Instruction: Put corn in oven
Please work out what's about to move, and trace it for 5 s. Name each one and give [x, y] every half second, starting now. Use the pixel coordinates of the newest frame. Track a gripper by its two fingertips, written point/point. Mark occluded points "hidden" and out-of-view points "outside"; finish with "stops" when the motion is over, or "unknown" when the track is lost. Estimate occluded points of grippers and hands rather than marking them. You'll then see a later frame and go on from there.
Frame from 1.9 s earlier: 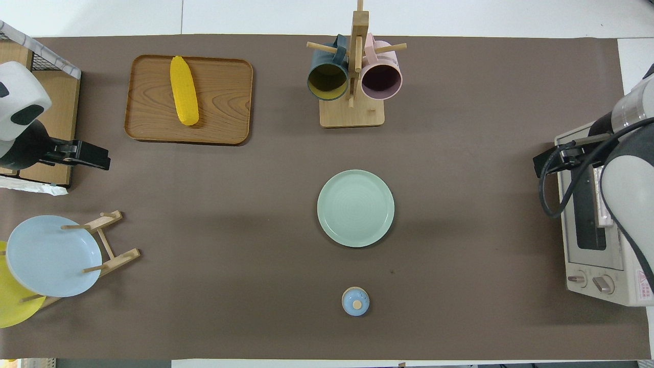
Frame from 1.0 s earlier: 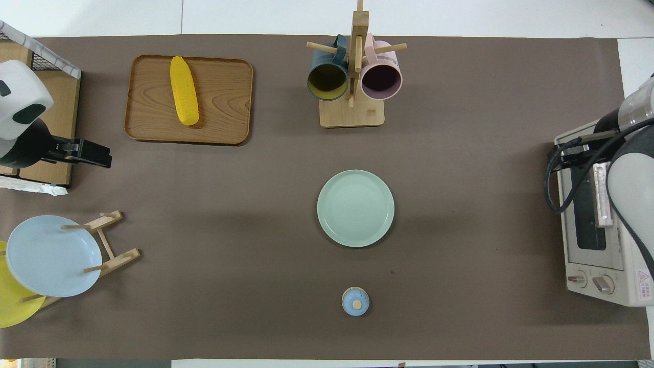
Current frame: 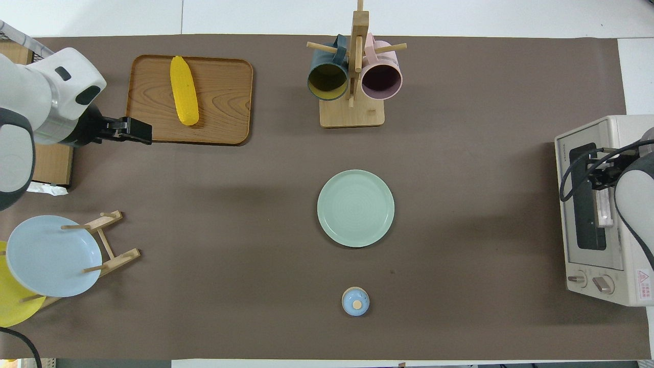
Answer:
yellow corn cob: [184, 91] [184, 91] [184, 91] [184, 91] [184, 91] [183, 90] [185, 90] [205, 101] [264, 141] [336, 192] [357, 207]
oven door with glass window: [590, 195] [590, 195] [589, 195] [584, 196] [570, 197] [548, 199] [537, 200] [533, 201] stops
robot's left gripper: [148, 136]/[101, 136] [185, 121]/[145, 122] [200, 96]/[164, 97] [194, 84]/[159, 86] [193, 89]/[158, 91] [191, 85]/[171, 87] [192, 85]/[173, 87] [206, 87]/[186, 92] [291, 145]/[269, 152] [352, 184]/[332, 190] [365, 197]/[345, 202]
robot's right gripper: [598, 185]/[598, 185] [602, 187]/[601, 187] [604, 188]/[603, 188] [600, 188]/[600, 188] [567, 189]/[567, 189] [520, 192]/[520, 192] [502, 193]/[502, 193] [494, 195]/[494, 195] [492, 195]/[492, 195] [489, 198]/[489, 198] [482, 198]/[468, 196]

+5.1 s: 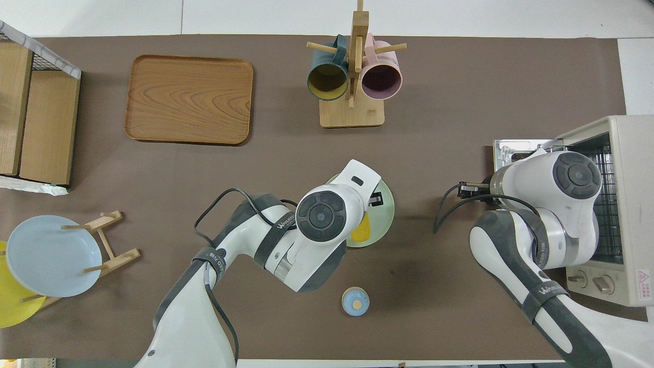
yellow corn cob: [358, 208] [356, 209] [353, 208] [353, 208] [353, 208] [352, 206] [355, 209] [392, 197] hidden hidden [566, 185]
light green plate: [356, 209] [356, 209] [356, 209] [356, 209] [356, 209] [355, 208] [356, 211] [383, 197] hidden hidden [560, 186]
robot's left gripper: [365, 197]/[345, 202] [364, 193]/[332, 200] [302, 157]/[261, 167] [202, 124]/[159, 131] [133, 139]/[85, 138] [121, 150]/[70, 148] [108, 160]/[54, 157] [86, 160]/[28, 157] [90, 143]/[34, 141] [104, 136]/[51, 135] [100, 137]/[47, 136]
robot's right gripper: [480, 197]/[463, 195] [469, 183]/[430, 179] [449, 183]/[410, 180] [363, 192]/[322, 187] [327, 202]/[290, 198] [322, 209]/[308, 208] [320, 212]/[318, 212] [342, 196]/[341, 196] [406, 174]/[405, 174] [467, 167]/[466, 167] [495, 177]/[493, 177]

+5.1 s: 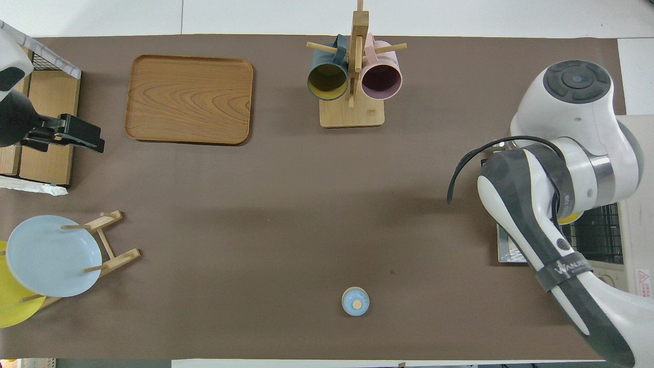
yellow corn cob: [566, 185] [586, 190] hidden hidden hidden hidden hidden hidden [584, 199] stops
light green plate: [560, 186] [580, 191] hidden hidden hidden hidden hidden [596, 201] stops
robot's left gripper: [97, 143]/[44, 143] [95, 169]/[42, 169] [93, 166]/[40, 166] stops
robot's right gripper: [507, 180]/[505, 180] [533, 192]/[532, 192] [552, 196]/[551, 196] [556, 202]/[555, 202] [558, 204]/[548, 204] [560, 198]/[549, 199] [522, 188]/[515, 188] [482, 191]/[482, 191] [476, 192]/[475, 192] [486, 196]/[486, 196] [495, 195]/[495, 195]

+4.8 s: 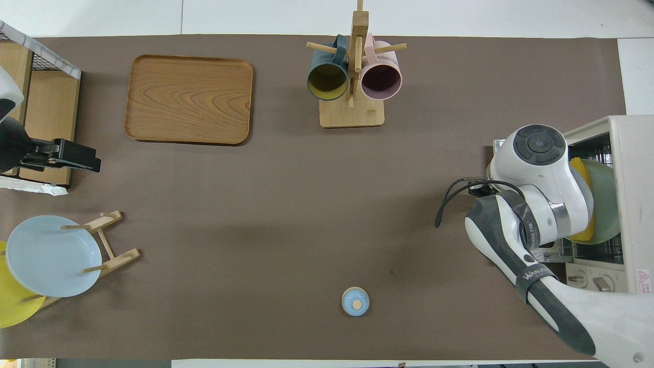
light green plate: [593, 201] [596, 201] hidden [609, 201] stops
oven door with glass window: [531, 201] [546, 199] [580, 196] [589, 195] stops
robot's right gripper: [492, 196]/[491, 196] [519, 191]/[518, 191] [590, 186]/[590, 187] [603, 186]/[603, 187] [619, 184]/[595, 186] [642, 184]/[587, 186] [629, 180]/[574, 183] [630, 179]/[574, 182] [629, 173]/[571, 175] stops

